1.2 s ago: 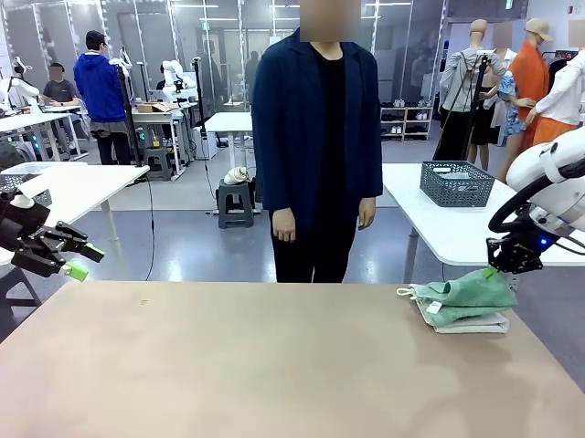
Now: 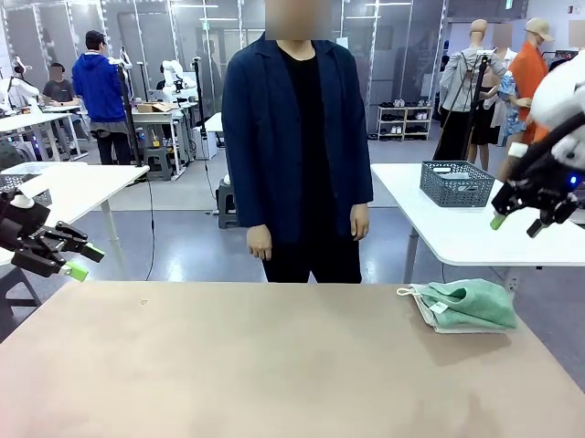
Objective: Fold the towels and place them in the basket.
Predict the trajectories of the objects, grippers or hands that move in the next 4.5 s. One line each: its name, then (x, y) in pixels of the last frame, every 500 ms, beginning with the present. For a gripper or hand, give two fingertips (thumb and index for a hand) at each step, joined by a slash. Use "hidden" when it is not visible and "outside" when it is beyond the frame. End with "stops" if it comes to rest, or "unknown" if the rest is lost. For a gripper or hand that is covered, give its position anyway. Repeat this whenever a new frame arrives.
green towel: (469, 304) (469, 304) (469, 304) (469, 304) (469, 304) (468, 305) (453, 251) (435, 183) (453, 148) (460, 168)
white towel: (461, 311) (461, 311) (461, 311) (461, 311) (460, 311) (460, 311) (443, 267) (431, 197) (451, 161) (458, 180)
hand on the left: (269, 252)/(268, 260) (273, 252)/(271, 260) (289, 255)/(286, 263) (303, 257)/(300, 266) (311, 255)/(307, 263) (308, 245)/(304, 254) (287, 254)/(283, 262) (320, 276)/(315, 285) (362, 258)/(354, 264) (376, 244)/(367, 250)
hand on the right: (353, 234)/(355, 240) (359, 239)/(360, 246) (378, 253)/(378, 259) (390, 258)/(389, 265) (419, 269)/(425, 277) (476, 292)/(504, 301) (454, 229)/(464, 234) (433, 170)/(432, 177) (448, 140)/(441, 148) (452, 166)/(455, 167)
robot's right gripper: (526, 237)/(494, 229) (555, 168)/(508, 153) outside/(545, 126) outside/(538, 134) stops

